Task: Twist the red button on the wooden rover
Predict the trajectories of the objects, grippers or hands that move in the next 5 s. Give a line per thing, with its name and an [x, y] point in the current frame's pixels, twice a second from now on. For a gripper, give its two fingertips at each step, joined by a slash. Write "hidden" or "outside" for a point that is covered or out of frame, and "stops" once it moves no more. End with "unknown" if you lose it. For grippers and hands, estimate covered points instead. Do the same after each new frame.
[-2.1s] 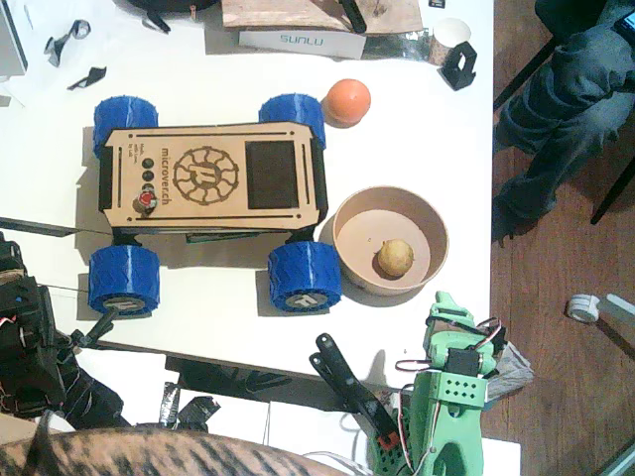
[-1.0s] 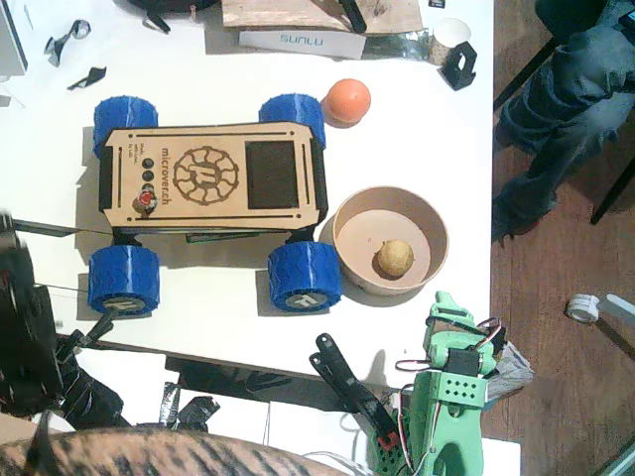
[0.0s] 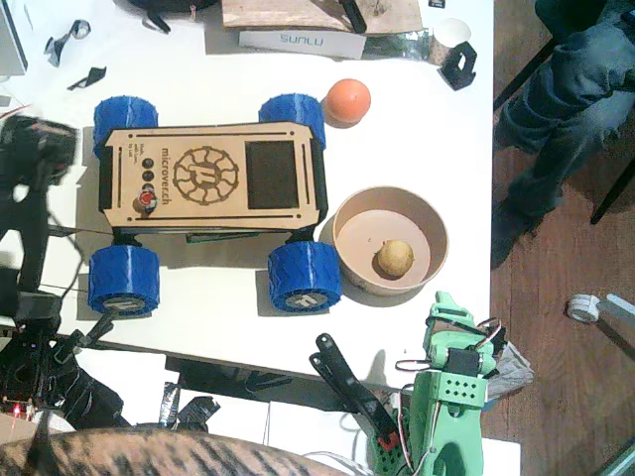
left gripper: [48, 173]/[58, 174] [77, 175]/[86, 175] [95, 178]/[105, 179] [111, 181]/[121, 182] [122, 185]/[132, 186] [133, 188]/[143, 189] [139, 192]/[149, 193] [140, 196]/[151, 198] [140, 199]/[152, 202] stops

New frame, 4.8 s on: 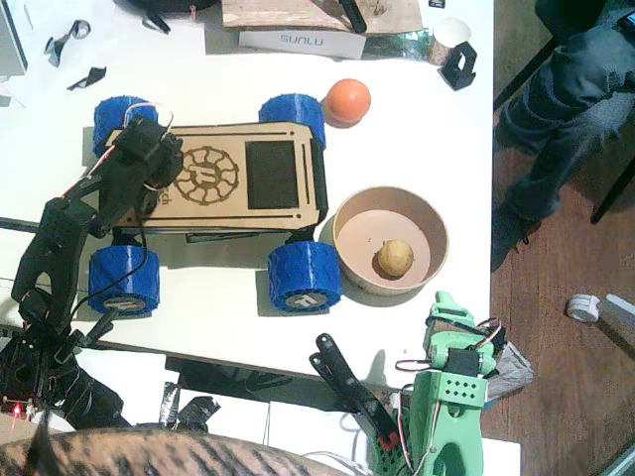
left gripper: [140, 199]/[152, 202] [140, 198]/[151, 205] [142, 195]/[148, 207] [144, 194]/[150, 208] [145, 194]/[154, 209] [146, 195]/[157, 212] [150, 203]/[159, 225] [163, 219]/[173, 245] [169, 221]/[179, 246] [163, 201]/[182, 185] [143, 174]/[162, 115]

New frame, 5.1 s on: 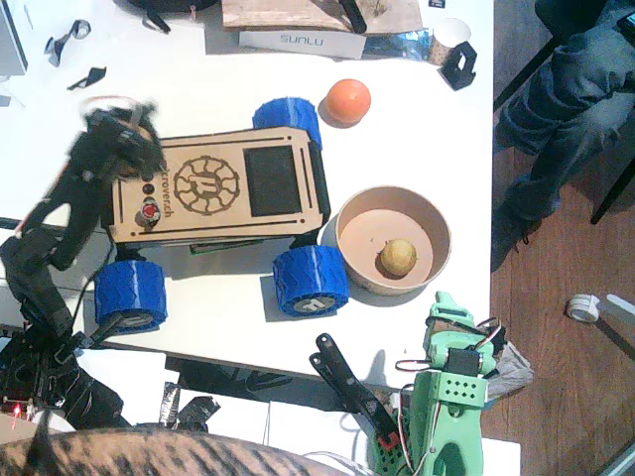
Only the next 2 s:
left gripper: [136, 169]/[150, 108] [57, 166]/[73, 137] [15, 176]/[26, 167] [1, 191]/[6, 194] [1, 193]/[7, 201]

